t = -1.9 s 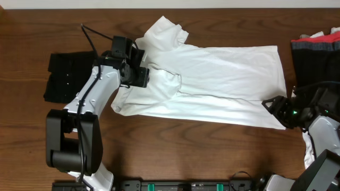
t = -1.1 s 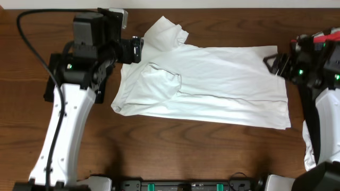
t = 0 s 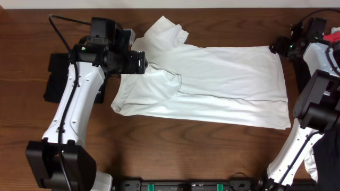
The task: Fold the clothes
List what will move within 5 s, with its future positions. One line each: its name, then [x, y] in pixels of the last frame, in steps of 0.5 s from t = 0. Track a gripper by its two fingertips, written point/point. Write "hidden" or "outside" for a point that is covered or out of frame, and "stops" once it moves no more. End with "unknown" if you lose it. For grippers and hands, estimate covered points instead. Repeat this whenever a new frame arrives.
white t-shirt: [203, 83] [203, 83] [203, 83] [203, 83] [203, 83] [200, 85] [198, 86] stops
robot's left gripper: [126, 64]/[147, 64] [126, 62]/[147, 63] [126, 61]/[147, 62] [126, 60]/[147, 61] [126, 60]/[147, 61] [126, 60]/[147, 61] [126, 60]/[147, 61] [132, 48]/[151, 52] [147, 22]/[163, 30] [152, 25]/[167, 34] [151, 31]/[162, 37]
robot's right gripper: [271, 46]/[283, 51] [269, 51]/[272, 52] [273, 53]/[273, 53] [275, 54]/[275, 54] [273, 58]/[273, 58] [264, 77]/[264, 77] [267, 85]/[267, 85] stops

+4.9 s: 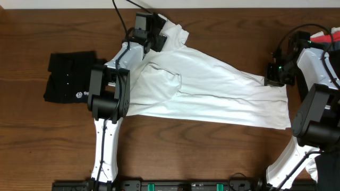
white t-shirt: [198, 87] [197, 87] [196, 88] [196, 91] [197, 94] stops
robot's left gripper: [151, 30]/[163, 37] [153, 36]/[153, 36] [148, 28]/[148, 29] [145, 47]/[145, 47] [143, 67]/[143, 67] [136, 60]/[137, 60] [127, 63]/[138, 66] [136, 51]/[148, 55] [149, 56]/[158, 60] [152, 57]/[157, 58] [152, 67]/[153, 67]
robot's right gripper: [266, 83]/[266, 84] [266, 85]/[266, 85] [266, 84]/[266, 85] [267, 88]/[267, 88] [268, 90]/[269, 91] [268, 91]/[269, 92] [267, 93]/[270, 94] [261, 92]/[276, 95] [260, 92]/[278, 96] [265, 93]/[283, 98] [264, 92]/[282, 98]

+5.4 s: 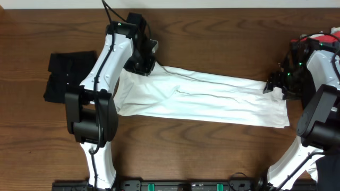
robot's left gripper: [147, 75]/[147, 75] [142, 83]/[149, 85] [139, 62]/[150, 64] [139, 75]/[140, 76] [128, 86]/[128, 87] [122, 85]/[131, 87] [142, 81]/[149, 82] [146, 79]/[152, 80] [155, 82]/[156, 82] [157, 86]/[158, 86] [150, 92]/[161, 93]

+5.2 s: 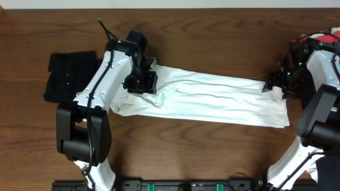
robot's left gripper: [144, 92]/[156, 93] [141, 106]/[142, 106] [134, 89]/[146, 91] [138, 85]/[148, 87] [142, 105]/[143, 105] [144, 77]/[151, 79] [147, 82]/[151, 83] [144, 98]/[145, 99] [133, 86]/[142, 89] [128, 93]/[135, 95] [129, 93]/[133, 95]

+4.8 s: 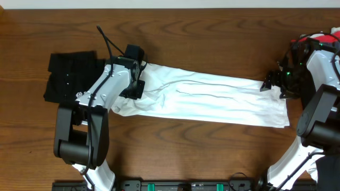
robot's left gripper: [127, 93]/[133, 95] [130, 100]/[130, 100] [126, 112]/[127, 112] [129, 100]/[129, 100] [161, 93]/[164, 93] [168, 100]/[172, 101] [171, 104]/[176, 106] [130, 77]/[138, 78] [123, 76]/[131, 75] [129, 78]/[129, 78] [128, 78]/[129, 78]
robot's right gripper: [261, 90]/[279, 97] [261, 90]/[279, 97] [261, 89]/[279, 96] [261, 89]/[280, 96] [261, 90]/[279, 97] [261, 90]/[279, 98] [261, 91]/[279, 98] [261, 91]/[279, 98] [261, 91]/[279, 98] [261, 91]/[280, 98] [279, 91]/[288, 97]

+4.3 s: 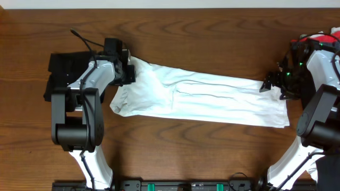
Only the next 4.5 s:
robot's right gripper: [261, 91]/[279, 98] [275, 92]/[289, 99] [274, 88]/[281, 93] [274, 88]/[278, 90] [274, 84]/[274, 84] [279, 80]/[282, 83] [267, 80]/[272, 84] [266, 90]/[268, 91] [273, 103]/[273, 103] [277, 102]/[282, 105]

